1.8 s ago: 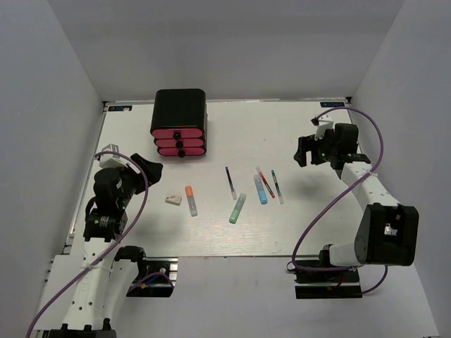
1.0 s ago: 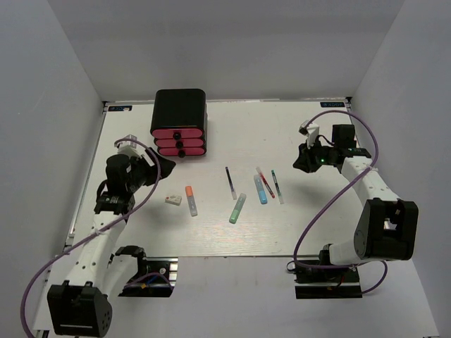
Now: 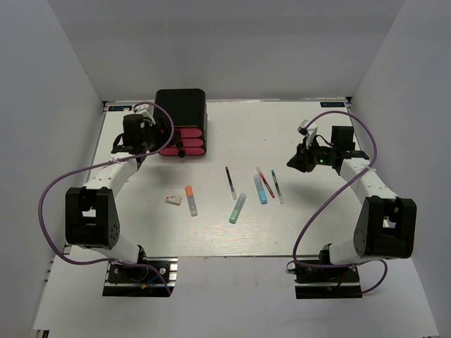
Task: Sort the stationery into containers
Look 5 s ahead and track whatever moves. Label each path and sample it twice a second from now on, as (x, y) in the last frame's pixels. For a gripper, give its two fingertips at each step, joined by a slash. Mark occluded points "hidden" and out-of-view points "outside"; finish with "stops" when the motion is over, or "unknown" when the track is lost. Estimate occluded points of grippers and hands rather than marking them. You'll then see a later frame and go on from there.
blue highlighter: (261, 189) (261, 189) (261, 189) (261, 189) (261, 189) (261, 189) (261, 189) (261, 188) (241, 165) (192, 118) (181, 124)
robot's left gripper: (166, 141)/(179, 137) (170, 138)/(181, 135) (176, 137)/(182, 134) (174, 151)/(181, 148) (170, 157)/(184, 153) (162, 171)/(179, 168) (161, 185)/(177, 180) (160, 187)/(176, 181) (160, 189)/(176, 182) stops
robot's right gripper: (287, 163)/(290, 161) (287, 164)/(289, 161) (287, 165)/(289, 162) (278, 176)/(286, 162) (270, 175)/(278, 165) (260, 181)/(267, 176) (257, 189)/(264, 183) (257, 189)/(262, 185) (237, 166)/(240, 161) (190, 120)/(191, 113) (174, 126)/(175, 119)

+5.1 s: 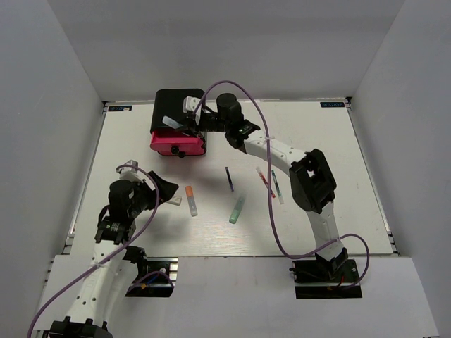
orange-capped highlighter: (191, 201) (191, 201) (191, 201) (191, 201) hidden (191, 197) (196, 193) (203, 136) (182, 115) hidden hidden
robot's left gripper: (161, 192)/(177, 185) (163, 192)/(178, 185) (171, 185)/(176, 183) (183, 192)/(193, 188) (184, 205)/(196, 201) (186, 202)/(195, 199) (197, 195)/(202, 194) (201, 137)/(205, 134) (181, 118)/(182, 113) (172, 128)/(173, 123) (171, 135)/(173, 126)
robot's right gripper: (175, 128)/(176, 122) (177, 138)/(178, 125) (196, 123)/(198, 117) (241, 162)/(246, 155) (252, 164)/(259, 157) (256, 167)/(263, 160) (257, 176)/(263, 168) (257, 179)/(264, 172) (260, 183)/(266, 175) stops

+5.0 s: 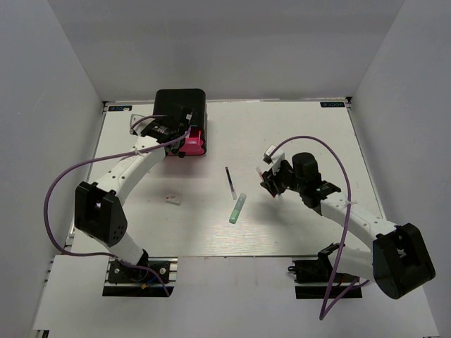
green highlighter: (237, 208) (237, 208) (237, 208) (237, 209) (234, 204) (210, 157) (185, 122) (180, 129) (172, 135) (177, 135) (178, 132)
robot's left gripper: (171, 135)/(173, 126) (172, 133)/(176, 121) (154, 156)/(162, 148) (150, 193)/(161, 182) (151, 199)/(163, 188) (158, 199)/(169, 188) (160, 196)/(171, 185) (162, 195)/(172, 184) (176, 177)/(176, 177) (176, 161)/(176, 161) (175, 147)/(175, 147)
robot's right gripper: (261, 183)/(268, 174) (256, 193)/(259, 182) (253, 211)/(246, 201) (243, 209)/(234, 201) (238, 210)/(235, 208) (218, 174)/(216, 168) (183, 125)/(184, 119) (178, 133)/(180, 125) (186, 130)/(186, 130) (235, 130)/(235, 130) (255, 141)/(255, 141)

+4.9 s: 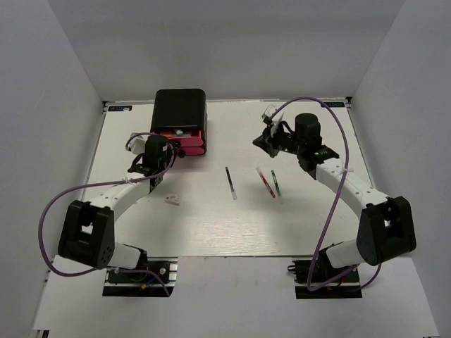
green pen: (277, 187) (277, 187) (277, 187) (277, 187) (277, 187) (277, 187) (277, 187) (277, 187) (277, 187) (279, 184) (235, 148)
robot's left gripper: (174, 149)/(174, 149) (174, 140)/(174, 140) (175, 153)/(180, 145) (176, 153)/(182, 143) (177, 146)/(181, 140) (176, 155)/(179, 150) (170, 172)/(179, 160) (166, 171)/(176, 160) (164, 187)/(176, 175) (164, 195)/(175, 182) (166, 198)/(178, 185)
robot's right gripper: (253, 141)/(253, 141) (260, 145)/(260, 145) (262, 151)/(262, 151) (264, 151)/(264, 151) (264, 151)/(265, 151) (261, 162)/(267, 151) (259, 175)/(269, 161) (272, 172)/(275, 170) (275, 180)/(280, 176) (276, 178)/(276, 178) (231, 138)/(231, 138)

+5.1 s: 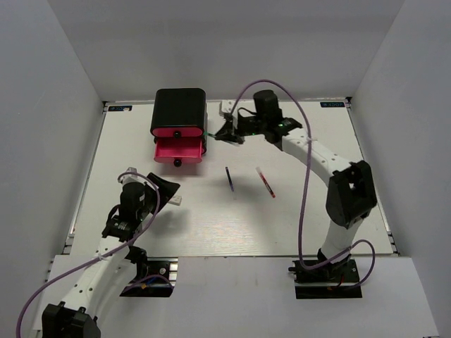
green pen: (224, 139) (177, 148) hidden hidden (180, 151) hidden hidden hidden hidden (178, 154) (178, 153)
purple pen: (231, 183) (231, 183) (231, 183) (231, 183) (231, 183) (230, 183) (228, 184) (212, 173) (191, 158) (178, 149) (178, 152)
robot's left gripper: (166, 197)/(178, 185) (165, 201)/(176, 189) (168, 194)/(180, 184) (196, 172)/(198, 171) (223, 176)/(238, 174) (225, 184)/(235, 183) (227, 185)/(228, 185) (225, 152)/(226, 152) (181, 161)/(181, 160) (175, 155)/(175, 154) (179, 151)/(180, 138)
robot's right gripper: (215, 136)/(215, 136) (169, 145)/(169, 145) (173, 151)/(172, 142) (218, 122)/(218, 122) (267, 170)/(272, 167) (271, 164)/(276, 162) (270, 165)/(277, 161) (260, 181)/(272, 167) (260, 182)/(271, 169) (261, 185)/(273, 171) (263, 188)/(276, 175)

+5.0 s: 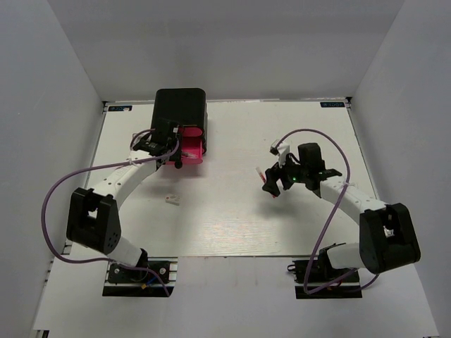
pink middle drawer: (179, 151) (179, 151) (179, 151) (179, 151) (179, 151) (179, 151) (179, 151) (179, 151) (179, 148) (180, 144) (180, 142)
red pen: (266, 182) (266, 182) (265, 181) (242, 171) (204, 160) (177, 154) (177, 151) (178, 151) hidden hidden hidden
robot's left gripper: (179, 150)/(180, 138) (165, 151)/(170, 134) (156, 188)/(166, 171) (161, 197)/(171, 180) (161, 199)/(172, 182) (162, 200)/(172, 184) (175, 189)/(175, 189) (178, 182)/(178, 182) (177, 169)/(179, 164) (175, 165)/(179, 155) (177, 161)/(181, 150)
robot's right gripper: (263, 187)/(275, 174) (264, 183)/(274, 175) (266, 181)/(266, 181) (238, 145)/(238, 145) (189, 150)/(189, 150) (178, 151)/(177, 143) (199, 138)/(199, 138) (244, 146)/(244, 146) (256, 145)/(256, 145) (259, 146)/(259, 146) (260, 150)/(260, 150)

